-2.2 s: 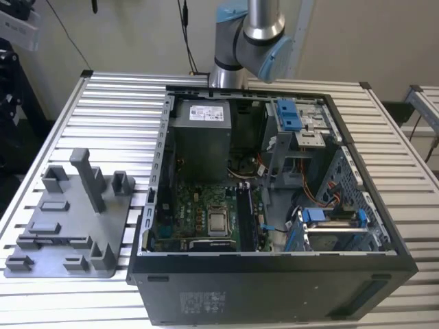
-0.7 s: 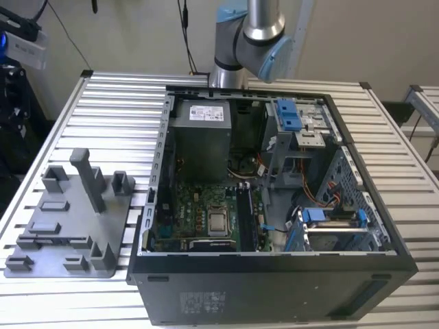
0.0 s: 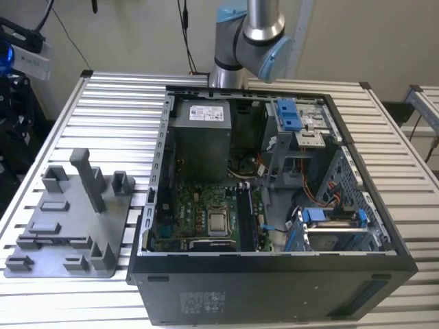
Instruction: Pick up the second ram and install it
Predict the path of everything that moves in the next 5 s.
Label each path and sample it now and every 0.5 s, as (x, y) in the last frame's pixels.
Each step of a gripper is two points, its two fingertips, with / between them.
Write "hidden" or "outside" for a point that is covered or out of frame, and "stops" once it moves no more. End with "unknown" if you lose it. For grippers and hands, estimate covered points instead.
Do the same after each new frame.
robot gripper: (13, 180)/(32, 162) (16, 183)/(34, 165) (17, 186)/(35, 167) (18, 187)/(36, 168) (19, 188)/(36, 169) (20, 189)/(37, 170) (21, 190)/(37, 171) (22, 192)/(38, 173) (23, 193)/(39, 174) (24, 195)/(40, 176) (26, 197)/(42, 178)

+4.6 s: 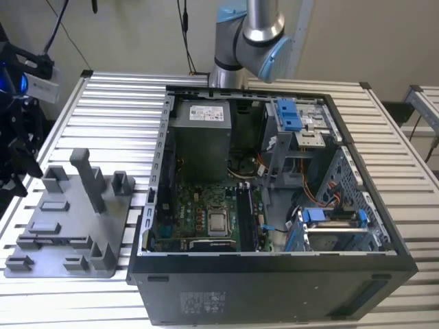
robot gripper: (25, 195)/(40, 176) (26, 198)/(42, 179) (28, 200)/(44, 182) (29, 203)/(45, 184) (31, 206)/(46, 187) (31, 208)/(46, 189) (31, 210)/(46, 191) (31, 212)/(46, 193) stops

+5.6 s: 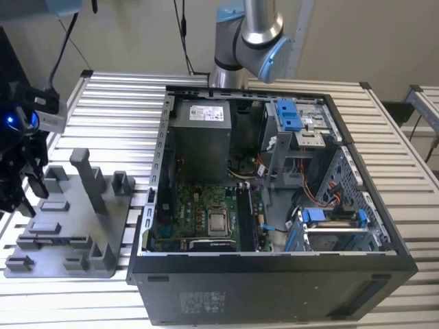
robot gripper: (33, 216)/(47, 197) (34, 217)/(47, 198) (35, 218)/(48, 199) (36, 220)/(49, 201) (37, 222)/(50, 203) (39, 224)/(51, 206) (41, 227)/(53, 208) (42, 228)/(54, 210) stops

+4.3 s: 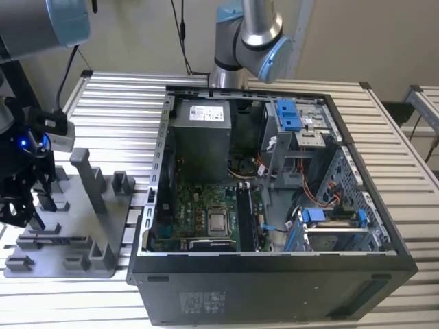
robot gripper: (43, 229)/(54, 210) (43, 229)/(55, 211) (43, 230)/(55, 212) (44, 231)/(56, 213) (45, 232)/(56, 214) (46, 233)/(57, 215) (46, 234)/(57, 216) (47, 235)/(57, 217) stops

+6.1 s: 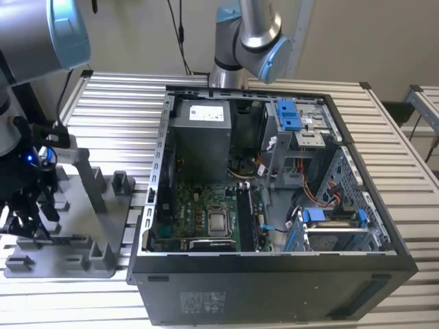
robot gripper: (49, 239)/(58, 221) (50, 243)/(58, 225) (51, 247)/(59, 230) (52, 250)/(60, 232) (51, 250)/(59, 232) (51, 249)/(59, 233) (52, 248)/(58, 234) (54, 245)/(57, 238) stops

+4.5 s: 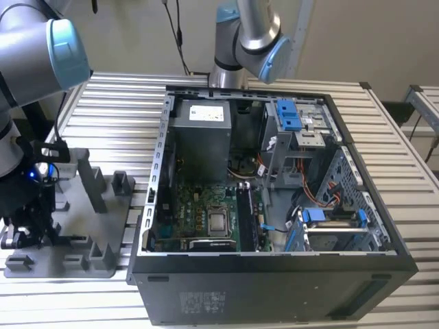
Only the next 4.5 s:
RAM stick: (54, 240) (53, 240) (53, 239) (53, 239) (52, 238) (51, 236) (50, 234) (49, 233) (48, 231) (47, 229)
robot gripper: (55, 242)/(56, 239) (55, 241)/(56, 239) (54, 241)/(56, 238) (54, 241)/(56, 238) (53, 239)/(55, 236) (52, 237)/(54, 234) (51, 235)/(53, 232) (50, 233)/(51, 230) (48, 231)/(50, 229) (47, 229)/(48, 227)

